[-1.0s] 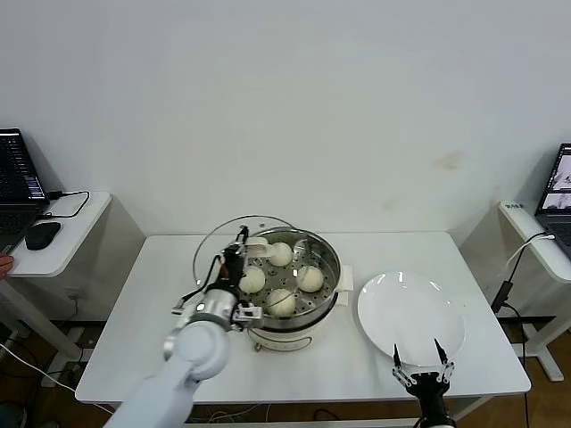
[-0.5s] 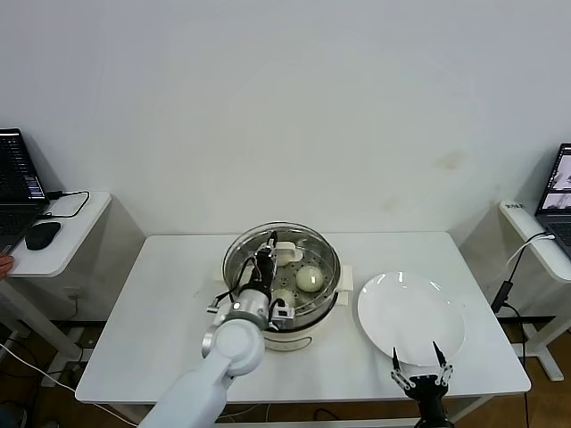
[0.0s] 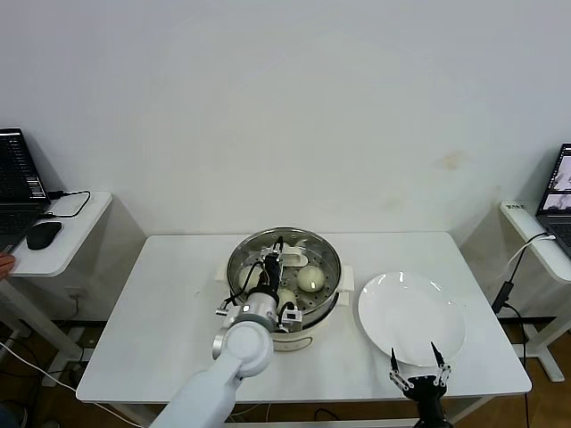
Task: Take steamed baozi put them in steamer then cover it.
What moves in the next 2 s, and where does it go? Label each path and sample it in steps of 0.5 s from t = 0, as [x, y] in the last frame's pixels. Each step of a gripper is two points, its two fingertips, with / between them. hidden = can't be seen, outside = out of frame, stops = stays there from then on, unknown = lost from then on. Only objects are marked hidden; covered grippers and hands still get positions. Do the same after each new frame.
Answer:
robot's left gripper: [281, 237]/[282, 239] [281, 235]/[283, 245] [262, 241]/[273, 266] [207, 280]/[244, 299] [156, 337]/[198, 338]

